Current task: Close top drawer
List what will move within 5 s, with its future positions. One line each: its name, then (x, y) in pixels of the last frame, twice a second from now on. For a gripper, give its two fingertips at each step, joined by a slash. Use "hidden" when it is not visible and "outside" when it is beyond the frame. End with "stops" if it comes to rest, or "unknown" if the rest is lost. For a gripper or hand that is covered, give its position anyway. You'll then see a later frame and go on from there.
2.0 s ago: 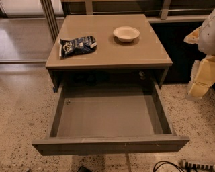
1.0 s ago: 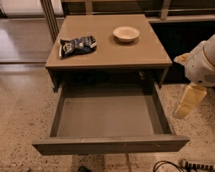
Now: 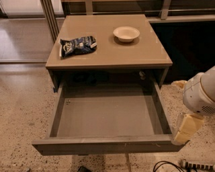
yellow two-finger gripper: (172, 84)/(176, 143) (169, 92)/(172, 142) (172, 106)/(173, 135) (177, 120)/(177, 129) (180, 125)/(180, 130) (177, 129)/(177, 133) (168, 137)/(168, 142) (148, 151)/(148, 156) (141, 156)/(142, 161) (131, 155)/(132, 160) (124, 153)/(125, 157)

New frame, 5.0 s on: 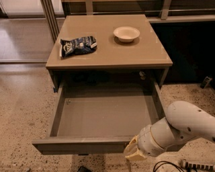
gray wooden drawer: (109, 111) (109, 106) (109, 100) (109, 100) (109, 99) (109, 97) (109, 93) stops
yellow two-finger gripper: (124, 153)/(125, 157) (123, 148)/(124, 152) (122, 138)/(122, 142) (122, 138)/(122, 141) (122, 133)/(122, 136) (121, 126)/(121, 130) (121, 120)/(121, 124) (119, 104)/(119, 108) (117, 101)/(117, 104) (116, 103)/(116, 107) (114, 110)/(115, 113)

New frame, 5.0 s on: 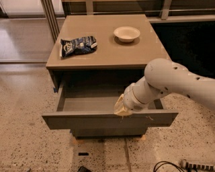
gray wooden drawer: (109, 93) (109, 93) (109, 93) (109, 92) (109, 90) (108, 85) (108, 81) (108, 81) (108, 81) (108, 80) (108, 78)
yellow two-finger gripper: (114, 110)/(115, 113) (113, 119)/(114, 123) (115, 123)/(115, 126) (116, 122)/(116, 125) (117, 118)/(118, 121) (118, 106)/(118, 109) (118, 103)/(118, 106) (118, 105)/(118, 108) (118, 105)/(118, 108) (123, 99)/(123, 102) (124, 95)/(124, 98)

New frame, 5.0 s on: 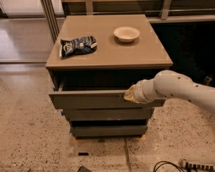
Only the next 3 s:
gray wooden drawer: (108, 78) (108, 77) (108, 75) (108, 75) (108, 75) (108, 75) (108, 73)
yellow two-finger gripper: (124, 95)/(124, 98) (126, 91)/(126, 94) (127, 88)/(127, 91) (124, 96)/(124, 99) (122, 99)/(122, 102) (125, 96)/(125, 99) (127, 95)/(127, 97)

